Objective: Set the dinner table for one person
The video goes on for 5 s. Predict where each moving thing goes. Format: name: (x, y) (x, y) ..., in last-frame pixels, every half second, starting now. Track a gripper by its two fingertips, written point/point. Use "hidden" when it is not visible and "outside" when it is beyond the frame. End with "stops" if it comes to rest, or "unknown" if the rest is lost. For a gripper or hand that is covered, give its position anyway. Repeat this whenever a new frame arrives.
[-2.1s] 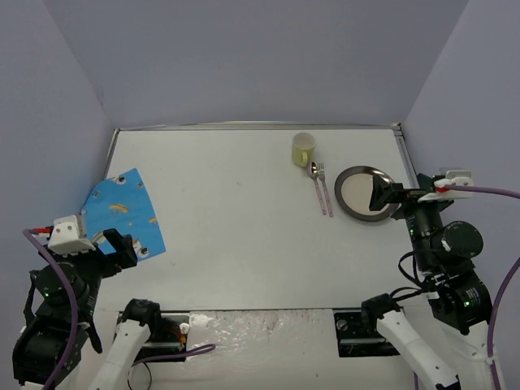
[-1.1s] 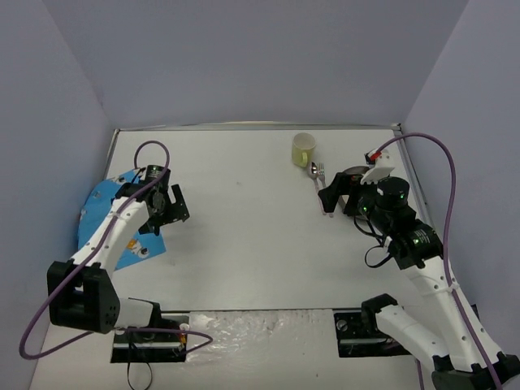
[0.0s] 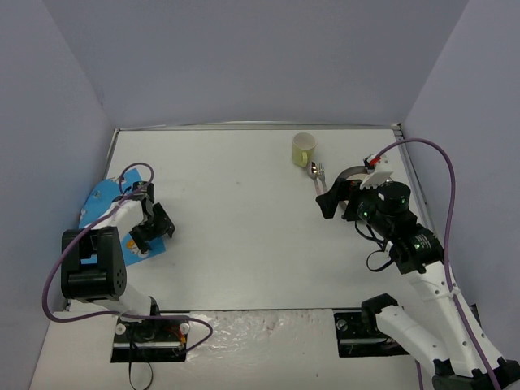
blue patterned cloth placemat: (120, 221) (121, 220) (128, 216) (154, 205) (159, 190) (140, 199) (138, 229) (209, 232) (228, 235) stops
robot's left gripper: (154, 246)/(169, 237) (160, 242)/(160, 242) (147, 197)/(147, 197) (178, 183)/(178, 183) (108, 109)/(108, 109) (85, 120)/(85, 120) (119, 123)/(119, 123) (246, 165)/(246, 165) (270, 189)/(292, 201) (170, 200)/(199, 192) (148, 255)/(173, 240)
robot's right gripper: (318, 199)/(345, 196) (319, 199)/(346, 196) (318, 199)/(344, 196) (299, 185)/(323, 182) (298, 186)/(321, 181) (298, 186)/(320, 182) (296, 189)/(319, 184) (305, 191)/(329, 187) (314, 196)/(340, 193) (283, 187)/(306, 179) (242, 205)/(258, 191)

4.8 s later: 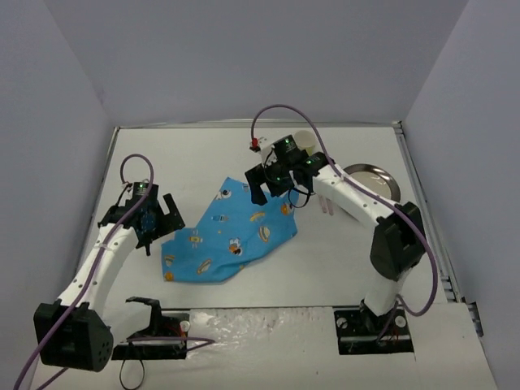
blue patterned cloth placemat: (231, 236) (231, 236) (231, 236) (231, 236) (237, 236) (242, 233) (242, 233) (242, 234) (233, 220) (210, 168) (236, 186)
robot's left gripper: (153, 242)/(180, 229) (147, 258)/(170, 242) (150, 262)/(172, 246) (152, 263)/(172, 248) (158, 263)/(175, 250) (166, 244)/(178, 235) (168, 234)/(180, 228) (178, 230)/(179, 230) (153, 199)/(153, 199) (96, 163)/(96, 163) (93, 193)/(93, 193)
robot's right gripper: (253, 203)/(271, 191) (231, 206)/(246, 191) (223, 196)/(238, 181) (223, 192)/(234, 181) (239, 188)/(239, 188) (251, 186)/(251, 186) (252, 187)/(252, 187) (253, 188)/(253, 188) (263, 178)/(263, 178) (301, 111)/(301, 111) (316, 111)/(316, 111)

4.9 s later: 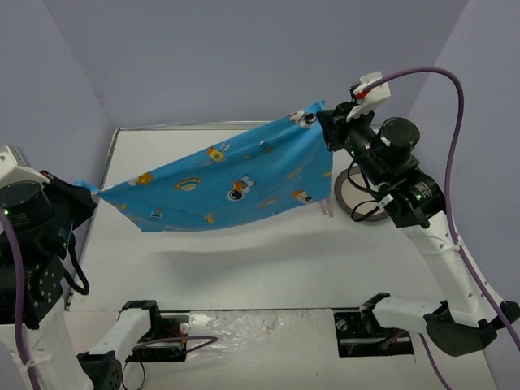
blue patterned cloth placemat: (236, 180) (231, 231) (225, 226) (222, 221) (223, 221) (223, 221) (223, 216) (225, 212) stops
robot's left gripper: (89, 186)/(89, 186) (134, 234)/(134, 234) (138, 218)/(138, 218) (116, 205)/(137, 188) (140, 238)/(164, 222) (150, 247)/(172, 231) (151, 236)/(172, 221) (152, 228)/(172, 213) (146, 202)/(168, 186) (151, 225)/(174, 211) (158, 225)/(175, 215)
robot's right gripper: (319, 113)/(319, 113) (269, 141)/(269, 141) (256, 153)/(256, 153) (251, 143)/(267, 134) (263, 165)/(284, 160) (270, 204)/(292, 204) (277, 193)/(298, 196) (283, 188)/(305, 191) (287, 171)/(310, 173) (285, 189)/(305, 192) (249, 190)/(255, 190)

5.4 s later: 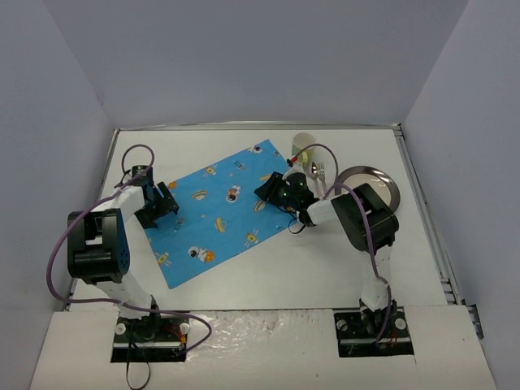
metal-rimmed round plate: (367, 193) (367, 193) (367, 193) (367, 193) (367, 193) (367, 193) (367, 193) (367, 193) (370, 194) (368, 177) (311, 168)
robot's left gripper: (158, 224)/(175, 214) (158, 223)/(174, 213) (153, 215)/(171, 203) (158, 231)/(175, 219) (152, 222)/(172, 208) (145, 210)/(174, 202) (148, 234)/(178, 229) stops
robot's right gripper: (256, 192)/(262, 193) (296, 192)/(304, 195) (293, 187)/(302, 189) (298, 212)/(307, 214) (313, 198)/(325, 203) (366, 190)/(383, 210) (373, 209)/(385, 232) (373, 205)/(378, 217) (382, 215)/(382, 215) (390, 198)/(390, 199) (335, 162)/(335, 163)

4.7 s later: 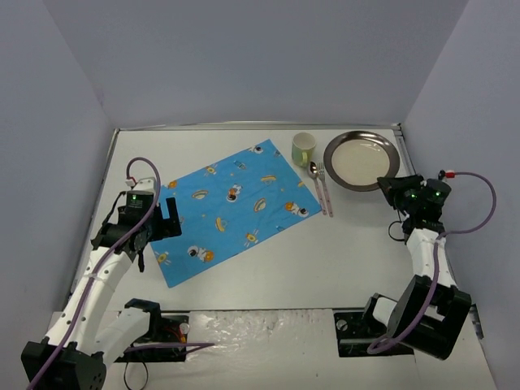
metal-rimmed round plate: (362, 161) (267, 174) (232, 192) (223, 192) (222, 193) (224, 200) stops
robot's left gripper: (147, 232)/(176, 227) (145, 232)/(175, 226) (138, 231)/(169, 225) (137, 231)/(168, 224) (137, 231)/(168, 224) (137, 231)/(168, 224) (137, 231)/(168, 224) (137, 231)/(168, 224) (135, 231)/(166, 225) (136, 232)/(167, 226) (132, 233)/(162, 225)
robot's right gripper: (379, 179)/(379, 180) (291, 173)/(292, 173) (249, 193)/(249, 193) (244, 191)/(244, 191) (244, 194)/(245, 194) (247, 200)/(247, 200) (248, 203)/(249, 203) (245, 197)/(255, 203) (273, 179)/(294, 183) (310, 146)/(335, 148) (299, 154)/(319, 153)

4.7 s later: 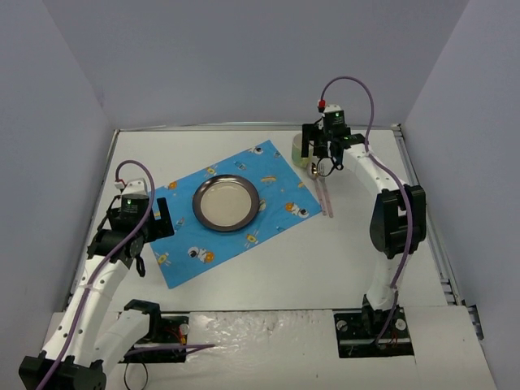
pale green mug: (303, 149) (303, 149) (303, 149) (304, 147) (284, 144) (268, 139) (264, 142) stops
robot's right gripper: (304, 150)/(327, 150) (297, 158)/(313, 157) (304, 155)/(306, 155) (304, 152)/(307, 152) (288, 150)/(290, 149) (268, 141)/(270, 140) (269, 152)/(270, 151) (268, 149)/(270, 148) (268, 152)/(270, 151) (262, 154)/(277, 144) (276, 148)/(296, 139)

